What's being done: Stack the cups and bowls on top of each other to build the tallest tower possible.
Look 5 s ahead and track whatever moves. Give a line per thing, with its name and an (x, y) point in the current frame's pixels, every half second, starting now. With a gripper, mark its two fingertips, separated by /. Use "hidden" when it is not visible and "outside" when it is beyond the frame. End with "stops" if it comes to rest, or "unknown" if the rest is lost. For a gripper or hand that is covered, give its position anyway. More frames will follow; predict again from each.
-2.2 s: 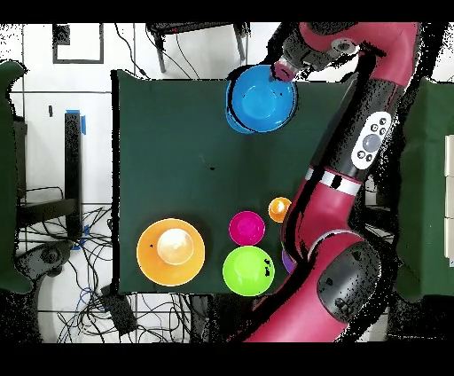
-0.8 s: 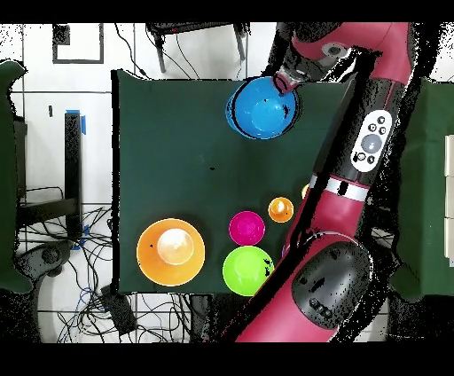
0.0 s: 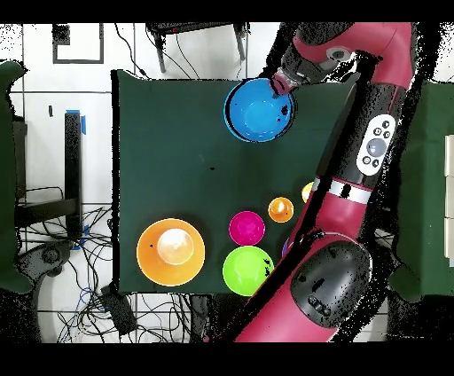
blue bowl: (260, 110) (256, 109) (255, 113) (256, 117) (256, 116) (254, 114) (252, 111) (250, 111) stops
gripper: (277, 94)/(277, 94) (271, 93)/(271, 93) (270, 99)/(270, 99) (271, 103)/(271, 103) (271, 102)/(271, 102) (269, 99)/(269, 99) (266, 96)/(266, 96) (264, 97)/(264, 97) (263, 97)/(263, 97) (262, 97)/(262, 97) (261, 94)/(261, 94)

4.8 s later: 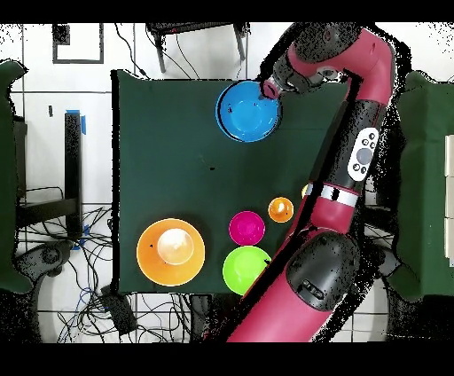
gripper: (262, 96)/(262, 96) (260, 93)/(260, 93) (261, 92)/(261, 92) (258, 95)/(264, 90) (256, 95)/(265, 87) (254, 91)/(263, 83) (252, 84)/(262, 75) (261, 72)/(272, 62) (272, 65)/(284, 55) (285, 64)/(298, 54) (297, 87)/(308, 75)

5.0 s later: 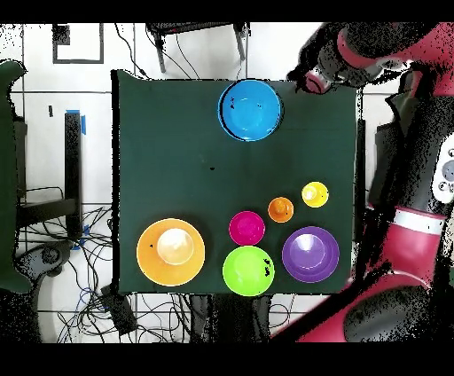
gripper: (301, 92)/(311, 80) (339, 131)/(349, 119) (376, 177)/(387, 167) (384, 223)/(395, 214) (364, 246)/(374, 236) (349, 251)/(359, 241) (342, 249)/(351, 240) (331, 252)/(341, 243) (325, 254)/(334, 246) stops

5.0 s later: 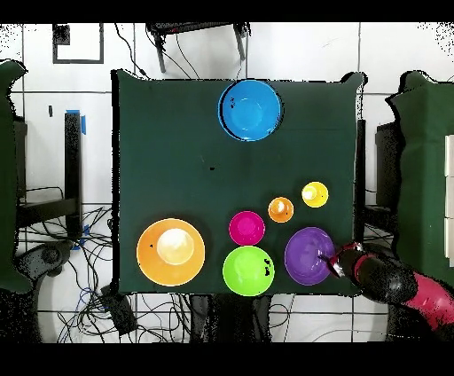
purple bowl: (310, 256) (309, 255) (301, 255) (301, 255) (301, 255) (301, 255) (301, 255) (301, 255) (304, 255) (307, 256) (310, 256)
gripper: (323, 255)/(333, 247) (324, 256)/(333, 248) (324, 256)/(334, 248) (322, 257)/(332, 249) (315, 261)/(324, 253) (313, 260)/(322, 252) (315, 256)/(324, 248) (318, 248)/(327, 240) (322, 241)/(323, 240) (325, 245)/(327, 245) (328, 244)/(329, 244)

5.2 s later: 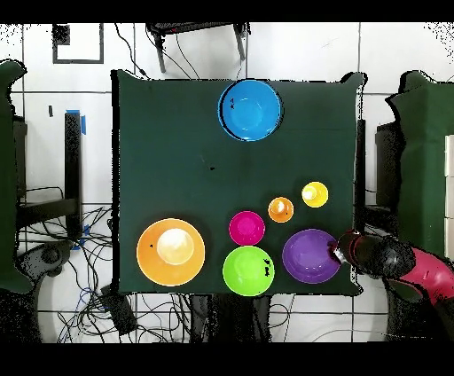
purple bowl: (311, 256) (319, 248) (323, 236) (325, 226) (331, 219) (342, 220) (344, 219) (334, 212) (322, 201) (306, 185) (272, 166)
gripper: (330, 243)/(331, 242) (337, 232)/(337, 232) (342, 222)/(342, 222) (344, 210)/(344, 210) (350, 206)/(350, 206) (363, 207)/(363, 207) (371, 207)/(371, 207) (356, 199)/(356, 199) (347, 189)/(347, 189) (329, 171)/(329, 171) (292, 148)/(292, 148)

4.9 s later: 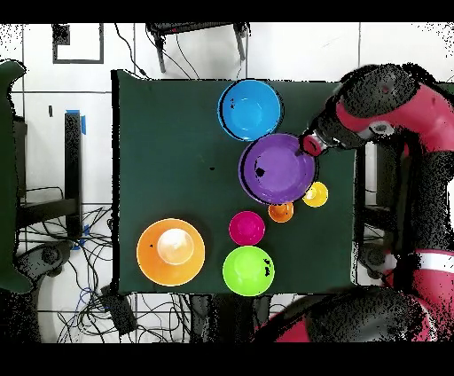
purple bowl: (278, 169) (247, 153) (245, 143) (254, 133) (257, 123) (251, 122) (250, 120) (249, 117) (246, 116) (245, 115) (238, 110)
gripper: (301, 153)/(301, 153) (267, 135)/(267, 135) (267, 127)/(267, 127) (282, 117)/(282, 117) (282, 109)/(282, 109) (275, 110)/(275, 110) (275, 107)/(275, 107) (273, 104)/(273, 104) (270, 103)/(270, 103) (268, 102)/(268, 102) (262, 97)/(262, 97)

